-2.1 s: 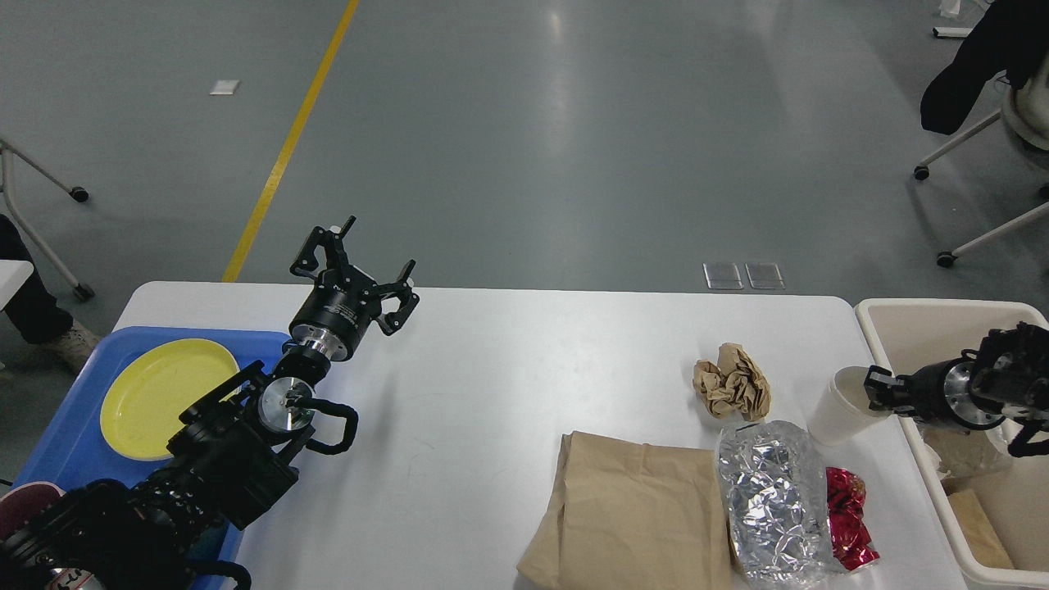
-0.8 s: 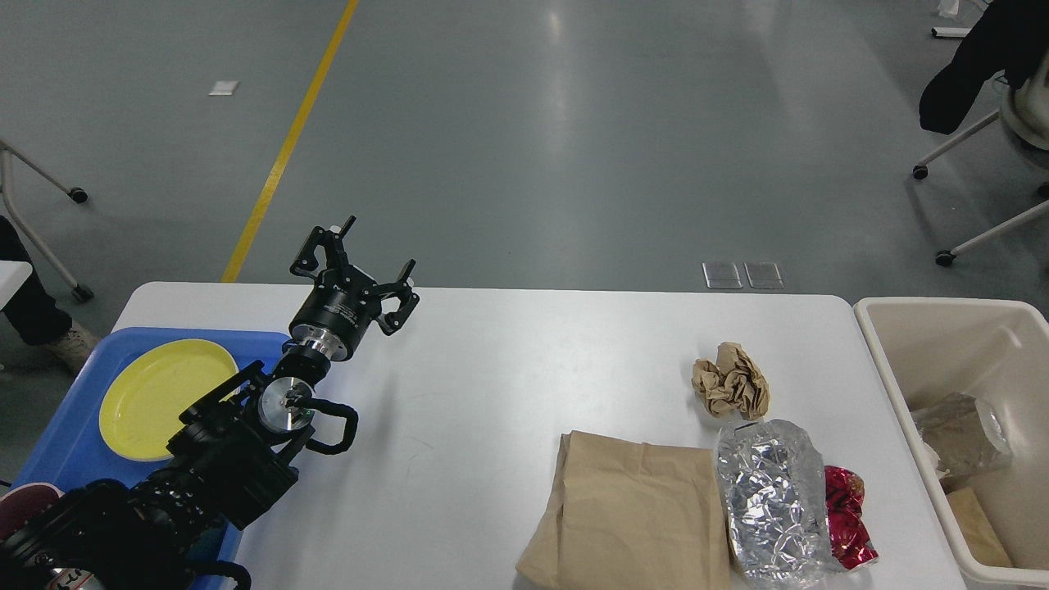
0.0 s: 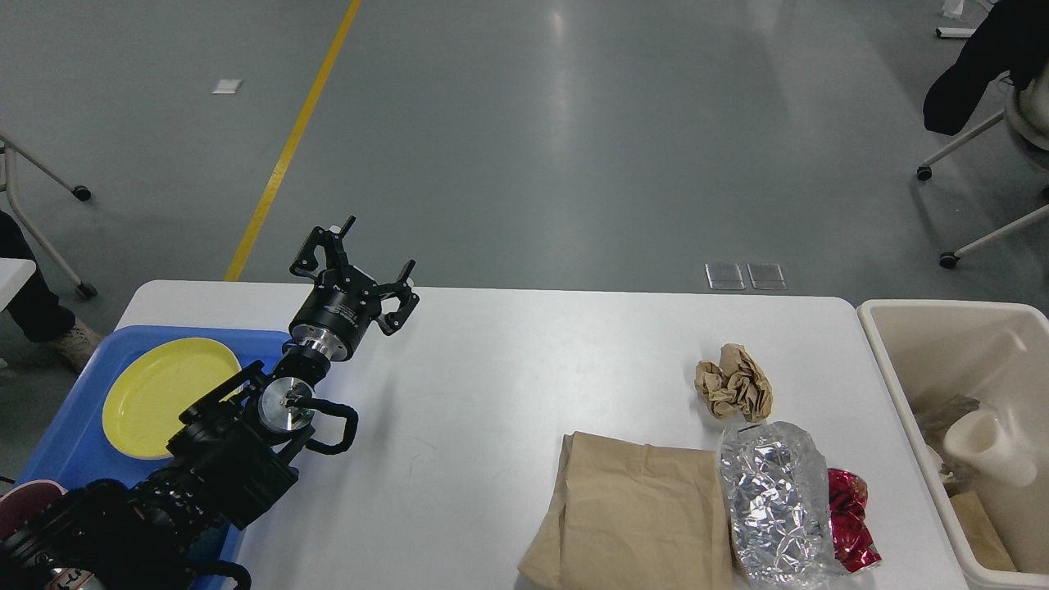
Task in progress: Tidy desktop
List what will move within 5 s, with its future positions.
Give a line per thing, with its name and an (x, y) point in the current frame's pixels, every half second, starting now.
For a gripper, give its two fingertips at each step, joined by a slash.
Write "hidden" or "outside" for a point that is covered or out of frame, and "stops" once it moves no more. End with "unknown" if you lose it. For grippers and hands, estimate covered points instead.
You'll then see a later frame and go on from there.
white paper cup: (988, 447) (961, 504) (947, 485) (933, 466) (933, 465) (933, 465) (933, 465) hidden hidden hidden (933, 465)
crumpled brown paper ball: (733, 383) (733, 383) (733, 383) (733, 383) (733, 383) (733, 383) (733, 383) (734, 386) (727, 390) (722, 365) (745, 292)
robot's right gripper: outside (1035, 315)/outside (880, 192)/(958, 197) (701, 150)/(775, 115) (657, 312)/(719, 284) (697, 347)/(759, 328) (715, 380)/(776, 367) (701, 391)/(759, 384) (711, 403)/(745, 401) (721, 406)/(721, 406) (759, 305)/(759, 305)

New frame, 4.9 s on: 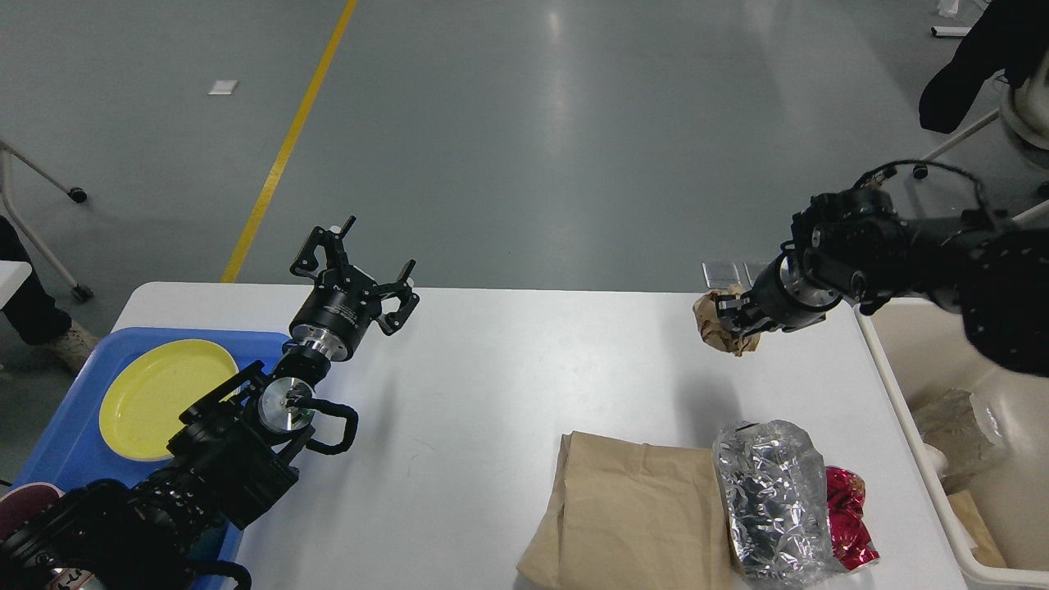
crumpled brown paper ball: (726, 323) (909, 253) hidden hidden (1041, 397) hidden hidden hidden hidden hidden hidden
robot's right gripper: (745, 328)/(745, 328) (930, 201)/(930, 201) outside outside (1035, 405)/outside (1023, 383)/outside outside (957, 215)/(1047, 186) (836, 323)/(907, 293) (776, 437)/(839, 419) (804, 445)/(861, 439)

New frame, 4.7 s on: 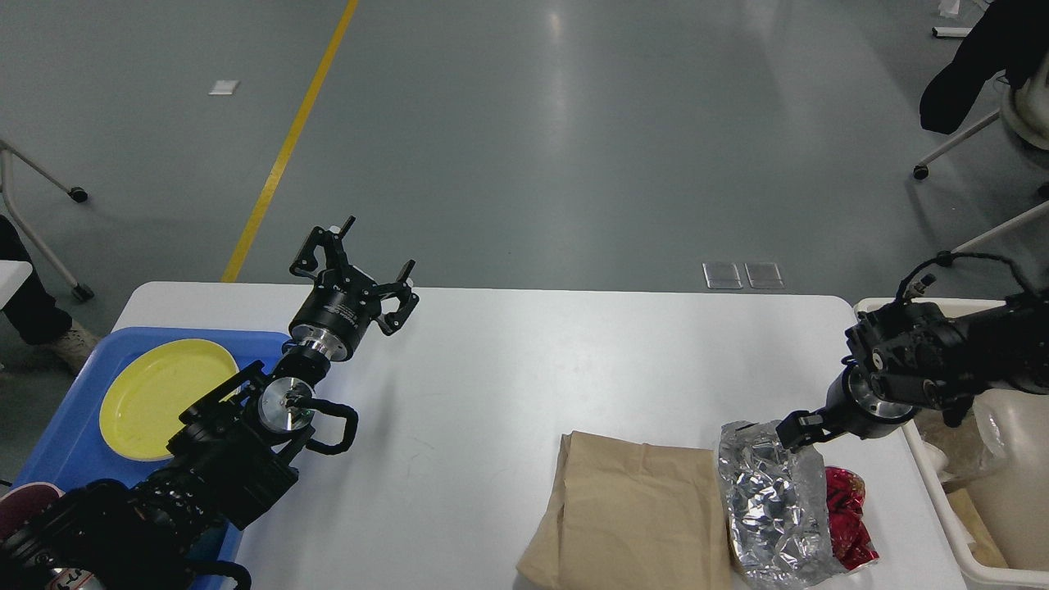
crinkled silver foil tray: (775, 503) (772, 486) (768, 469) (773, 411) (926, 231) (1047, 251) (1038, 344) (972, 487) (959, 504) stops
crushed red can: (847, 520) (844, 520) (840, 521) (826, 521) stops
robot's right gripper: (796, 449)/(858, 435) (815, 445)/(844, 443) (818, 460)/(818, 460) (855, 379)/(855, 379) (1021, 188)/(1021, 188) outside outside outside outside (924, 202)/(1024, 186) (761, 377)/(835, 361)

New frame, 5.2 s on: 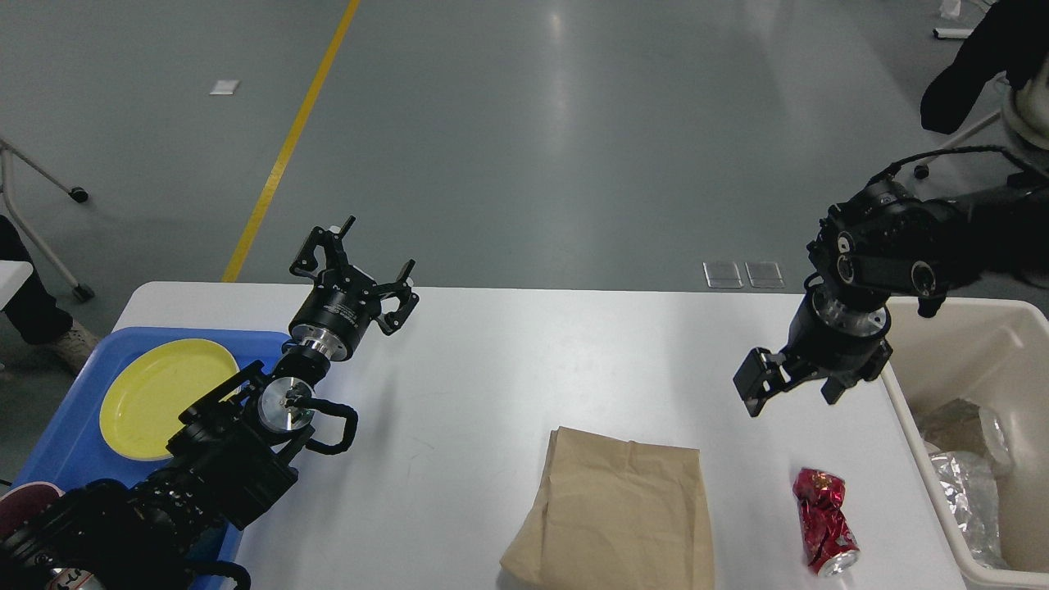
crushed red can: (826, 521) (826, 521) (827, 521) (832, 521) (864, 507) hidden hidden hidden (1024, 369) hidden hidden
robot's right gripper: (762, 422)/(832, 410) (807, 495)/(878, 495) (814, 493)/(883, 498) (822, 500)/(833, 503) (864, 489)/(864, 489) (988, 275)/(988, 275) outside outside (1032, 324)/outside (1022, 327)/outside (1019, 257)/outside

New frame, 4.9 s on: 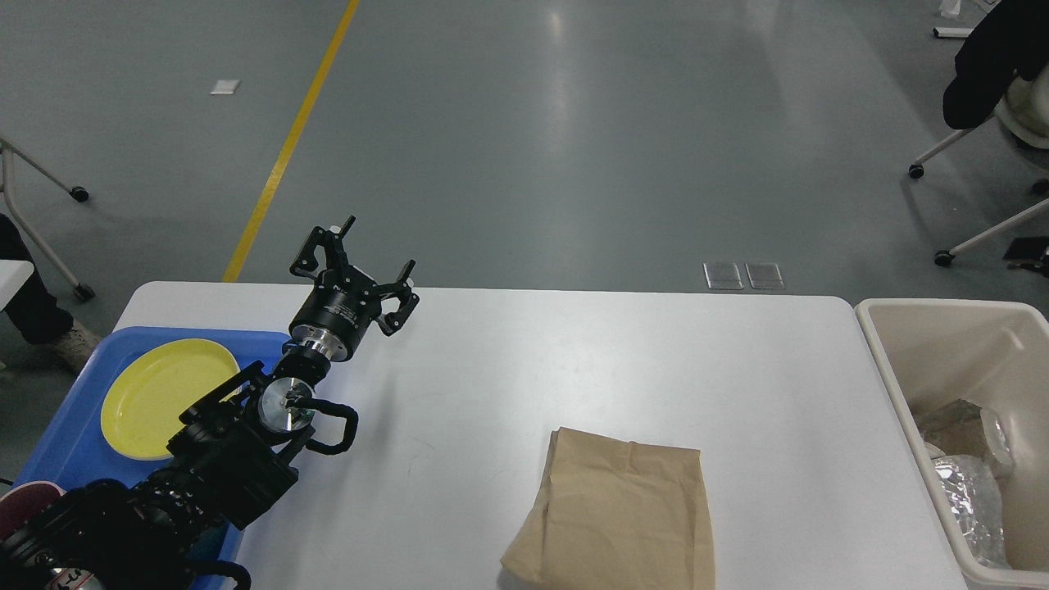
flat brown paper bag: (618, 515) (618, 515) (618, 515) (618, 515) (618, 515) (615, 517) (605, 523) (605, 523) (602, 526) (599, 525) (610, 535)
robot's right gripper: (1020, 271)/outside (924, 226)/(1014, 239) (727, 415)/(805, 415) (712, 418)/(777, 433) (689, 446)/(751, 466) (631, 456)/(692, 469) (654, 446)/(715, 463) (664, 460)/(725, 479) (664, 473)/(724, 494) (656, 470)/(706, 490) (692, 502)/(692, 502)

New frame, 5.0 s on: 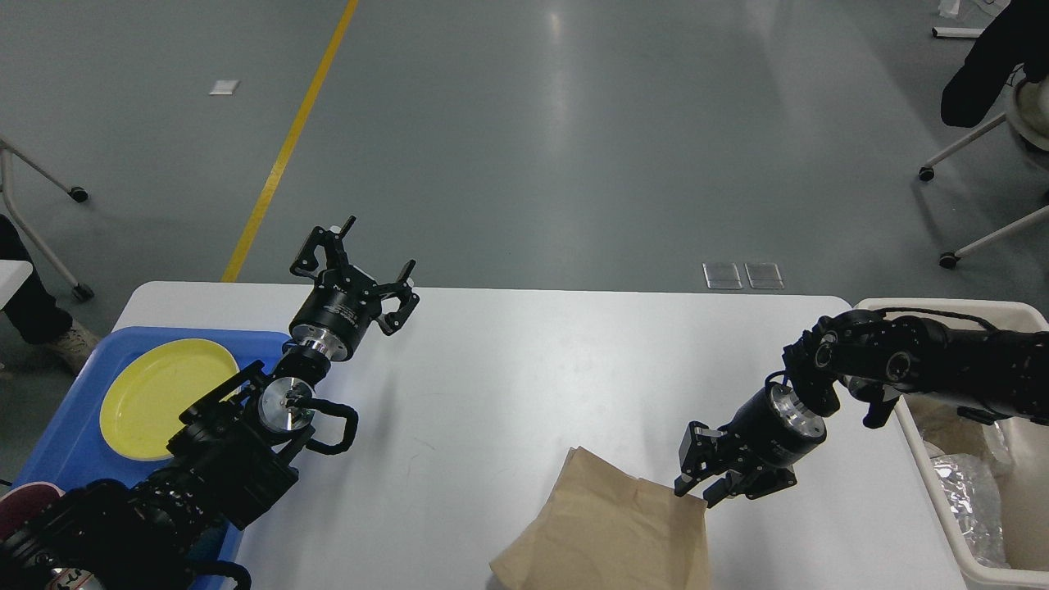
robot's right gripper: (692, 499)/(692, 499) (698, 475)/(698, 475) (710, 367)/(773, 388) (738, 144)/(804, 167) (671, 230)/(724, 263) (700, 420)/(758, 446) (777, 504)/(839, 491) (702, 396)/(753, 364) (684, 437)/(725, 388) (663, 501)/(703, 455) (624, 508)/(666, 468)

